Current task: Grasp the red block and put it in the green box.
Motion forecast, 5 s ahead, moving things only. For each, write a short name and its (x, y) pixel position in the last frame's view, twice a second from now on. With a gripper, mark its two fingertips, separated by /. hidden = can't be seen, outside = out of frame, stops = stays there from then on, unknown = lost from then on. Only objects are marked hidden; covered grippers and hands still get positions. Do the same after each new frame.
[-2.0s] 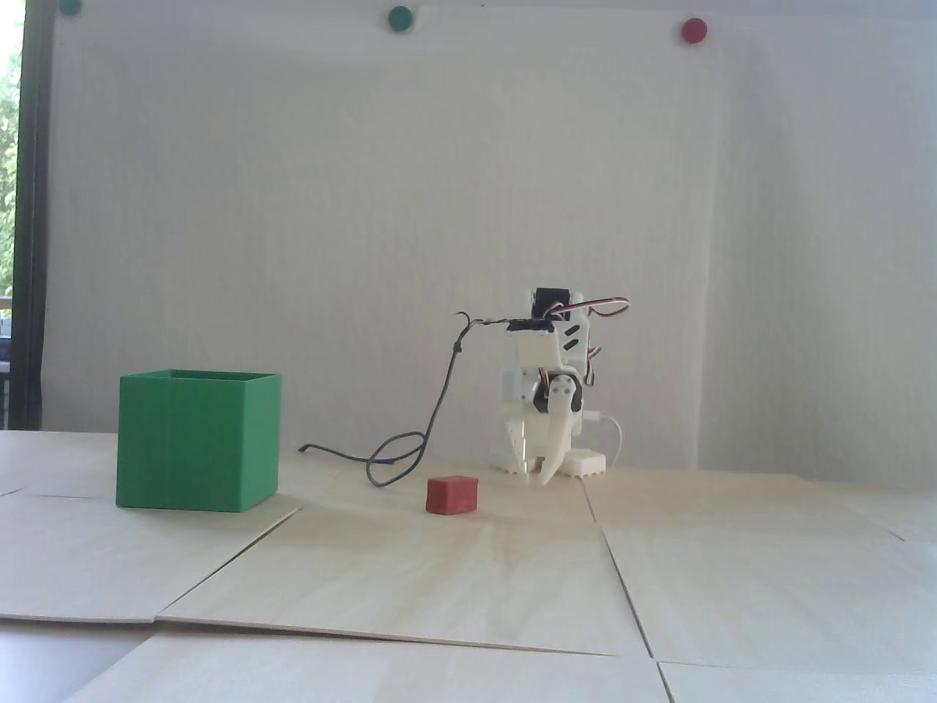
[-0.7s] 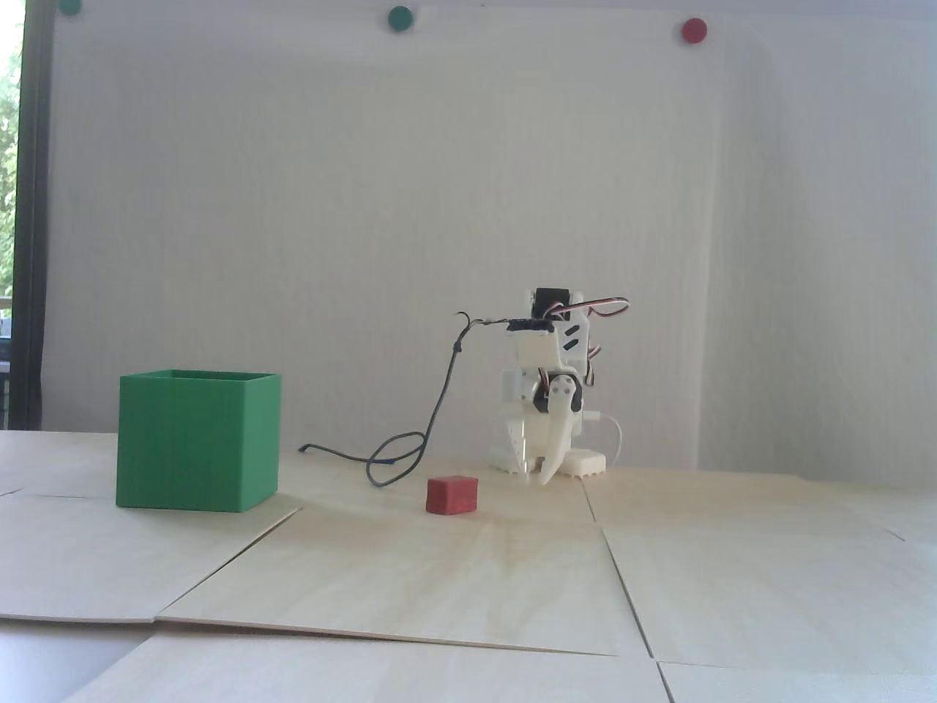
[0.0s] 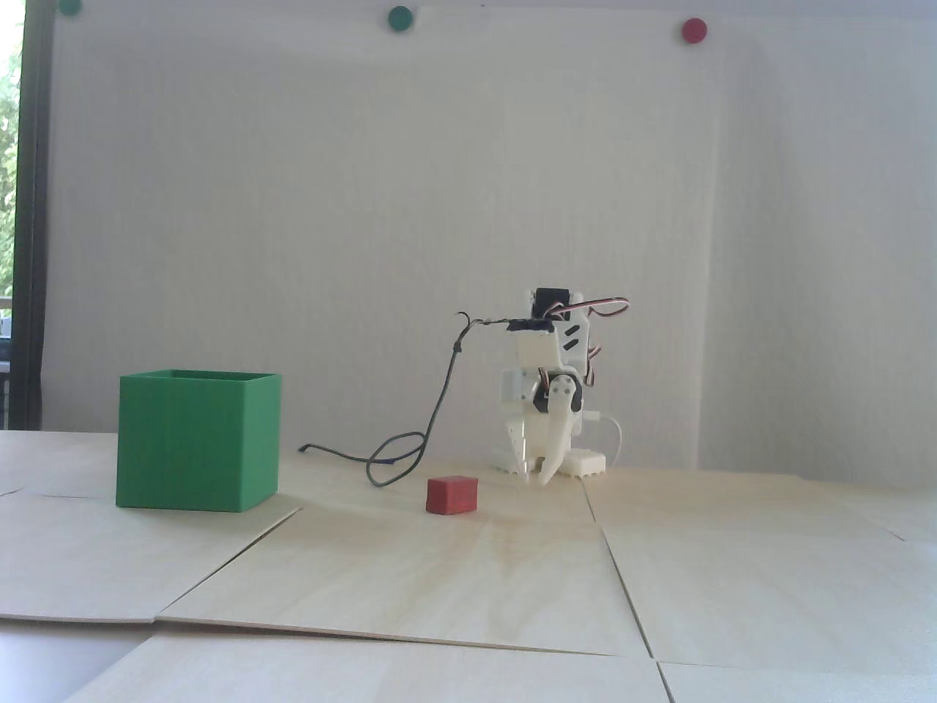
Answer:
gripper: (549, 471)/(549, 471) (549, 471)/(549, 471) (585, 465)/(585, 465) (607, 413)/(607, 412) (599, 399)/(599, 398) (578, 448)/(578, 447) (598, 464)/(597, 464) (519, 466)/(518, 466) (469, 456)/(468, 455) (469, 449)/(450, 446) (459, 485)/(432, 485)

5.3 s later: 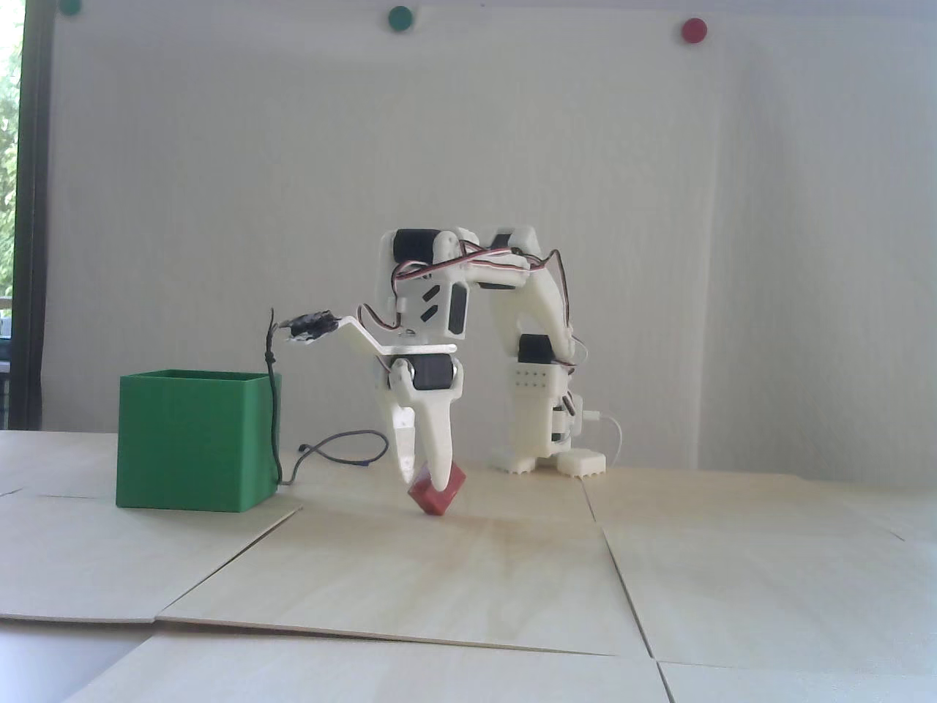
red block: (436, 486) (426, 489) (421, 491) (423, 491) (423, 491) (416, 434) (312, 316) (204, 213) (238, 282) (242, 289) (209, 271)
gripper: (430, 485)/(400, 482) (430, 442)/(400, 436) (451, 476)/(423, 477) (456, 482)/(429, 486) (456, 480)/(449, 481) (453, 416)/(444, 415) (396, 282)/(387, 277) (249, 202)/(242, 194) (259, 271)/(252, 263) (294, 291)/(286, 284) (249, 266)/(242, 259)

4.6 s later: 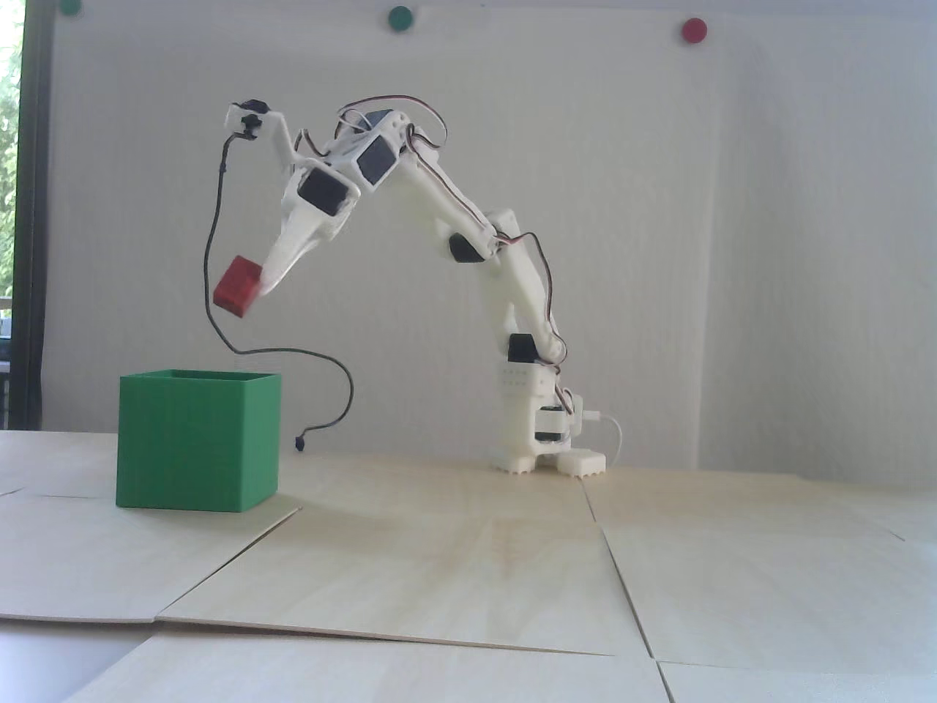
red block: (239, 286) (202, 268) hidden hidden hidden hidden hidden hidden hidden hidden hidden
gripper: (279, 280)/(271, 273) (237, 260)/(230, 253) (229, 254)/(201, 221) (335, 323)/(335, 323) (382, 328)/(381, 327) (405, 305)/(405, 305) (480, 373)/(480, 373) (522, 421)/(522, 421) (536, 449)/(536, 449) (539, 476)/(539, 476) (539, 476)/(539, 476)

